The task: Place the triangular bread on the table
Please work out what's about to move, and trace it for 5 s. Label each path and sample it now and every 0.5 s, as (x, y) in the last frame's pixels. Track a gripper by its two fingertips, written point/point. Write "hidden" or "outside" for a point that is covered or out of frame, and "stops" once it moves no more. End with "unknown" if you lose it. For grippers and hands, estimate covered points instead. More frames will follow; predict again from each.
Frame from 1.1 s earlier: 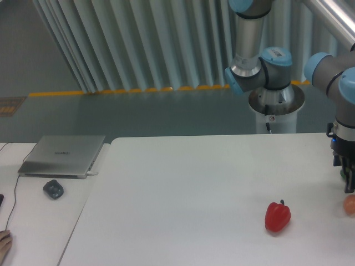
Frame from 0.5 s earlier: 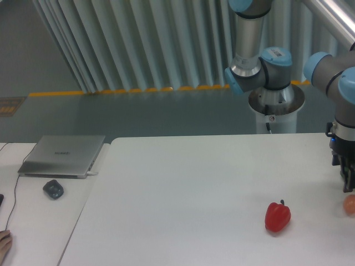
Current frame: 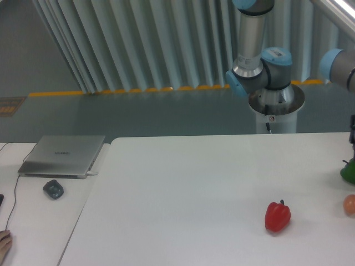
triangular bread: hidden hidden hidden hidden hidden hidden hidden (354, 173) (336, 175) (304, 178) (298, 182)
gripper: outside outside outside outside outside outside outside outside (324, 172)/(324, 172) (307, 169)/(307, 169) (314, 174)/(297, 155)

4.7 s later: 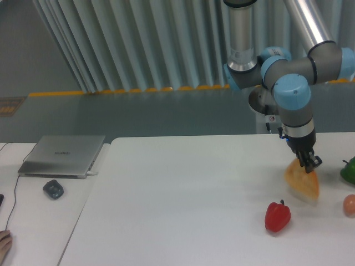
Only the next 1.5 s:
triangular bread: (302, 181) (295, 182) stops
gripper: (310, 170)/(306, 165) (315, 175)/(298, 156) outside/(341, 157) outside/(354, 170)

